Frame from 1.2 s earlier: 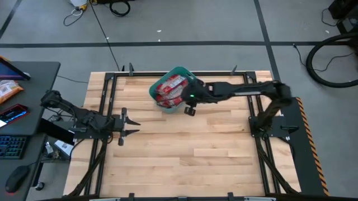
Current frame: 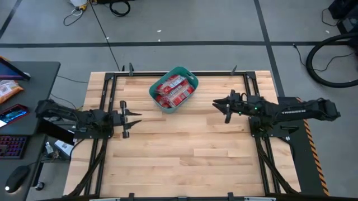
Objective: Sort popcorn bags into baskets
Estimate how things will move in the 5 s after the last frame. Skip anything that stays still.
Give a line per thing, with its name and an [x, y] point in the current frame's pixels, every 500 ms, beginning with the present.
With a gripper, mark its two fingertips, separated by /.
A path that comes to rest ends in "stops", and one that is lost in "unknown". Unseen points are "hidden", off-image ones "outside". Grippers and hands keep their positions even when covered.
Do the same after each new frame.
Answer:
robot's left gripper: [142, 115]/[142, 120] [138, 108]/[140, 114] stops
robot's right gripper: [212, 104]/[212, 101] [216, 104]/[217, 101] [218, 104]/[219, 101] stops

